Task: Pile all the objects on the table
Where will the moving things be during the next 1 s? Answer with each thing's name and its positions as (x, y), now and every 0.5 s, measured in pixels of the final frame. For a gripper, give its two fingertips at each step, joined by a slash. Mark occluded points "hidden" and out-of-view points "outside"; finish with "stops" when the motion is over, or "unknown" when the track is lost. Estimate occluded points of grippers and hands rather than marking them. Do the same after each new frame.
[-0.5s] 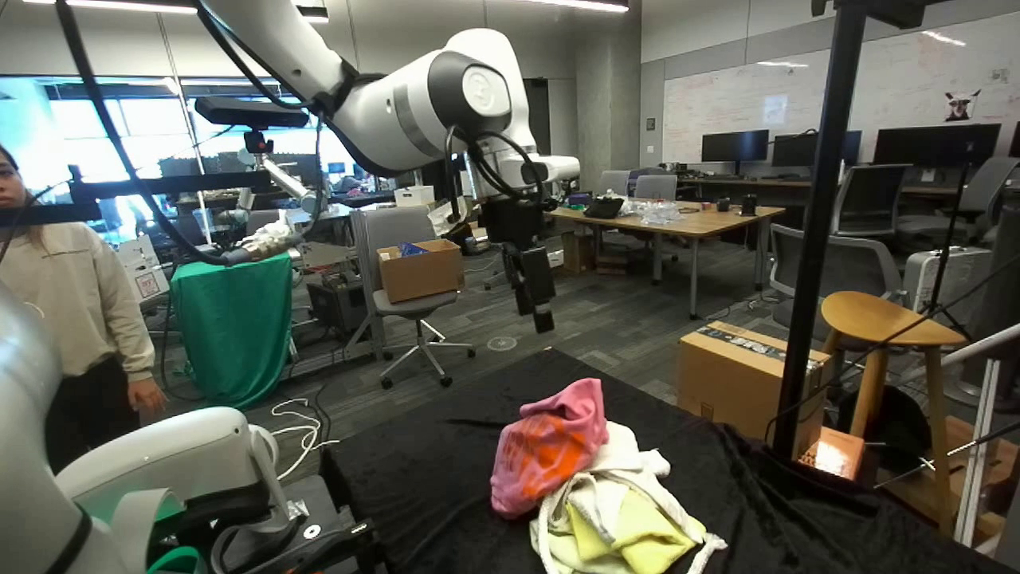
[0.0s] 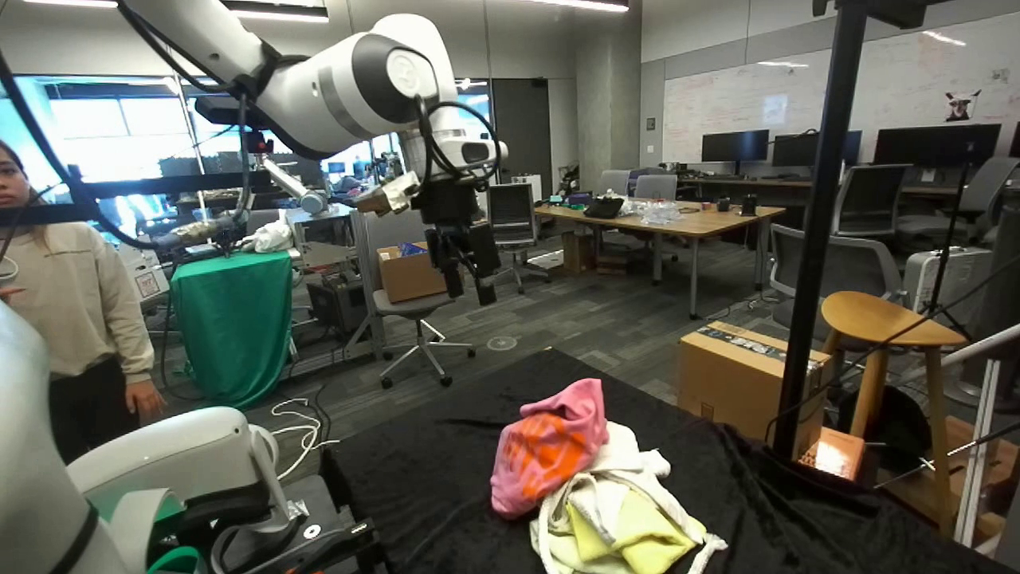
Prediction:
gripper: (490, 301)/(460, 296) (429, 251)/(393, 253) (407, 219)/(380, 223)

